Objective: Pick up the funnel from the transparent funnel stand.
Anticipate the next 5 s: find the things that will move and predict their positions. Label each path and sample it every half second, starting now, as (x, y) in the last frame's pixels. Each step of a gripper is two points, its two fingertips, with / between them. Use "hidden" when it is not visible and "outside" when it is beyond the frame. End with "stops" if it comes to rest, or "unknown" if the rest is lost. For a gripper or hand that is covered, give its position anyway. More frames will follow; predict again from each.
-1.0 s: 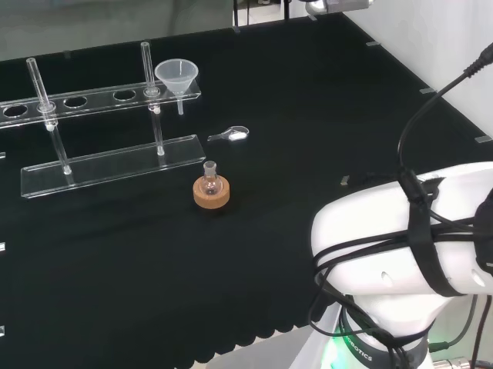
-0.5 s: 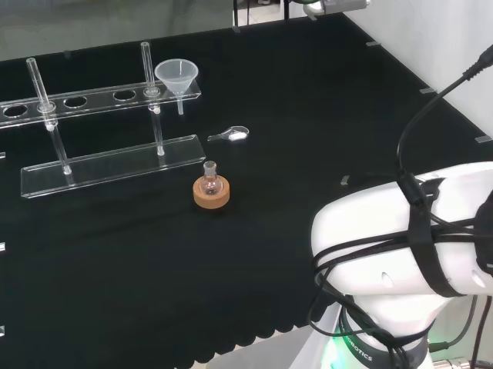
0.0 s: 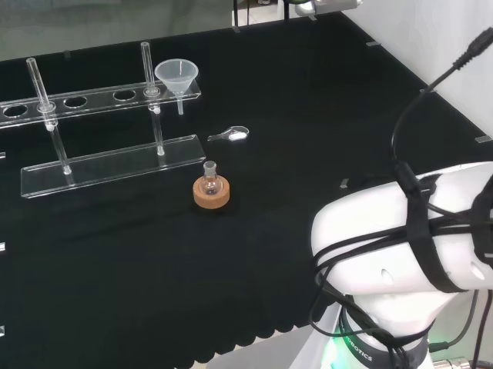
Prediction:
robot gripper: outside outside outside (190, 9)/(199, 0) (173, 18)/(183, 0) (158, 40)/(171, 7) (157, 68)/(165, 30) (165, 83)/(166, 45) (169, 88)/(168, 49) (170, 90)/(168, 51) (171, 92)/(167, 53)

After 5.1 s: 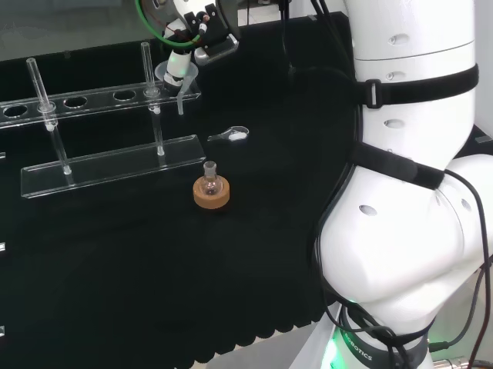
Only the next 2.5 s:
translucent plastic funnel: (177, 78) (177, 78) (177, 78) (176, 69) (174, 60) (173, 52)
robot gripper: (171, 92)/(167, 54) (172, 94)/(168, 57) (173, 96)/(169, 61) (173, 87)/(168, 56) (172, 79)/(168, 52) (171, 72)/(168, 48)

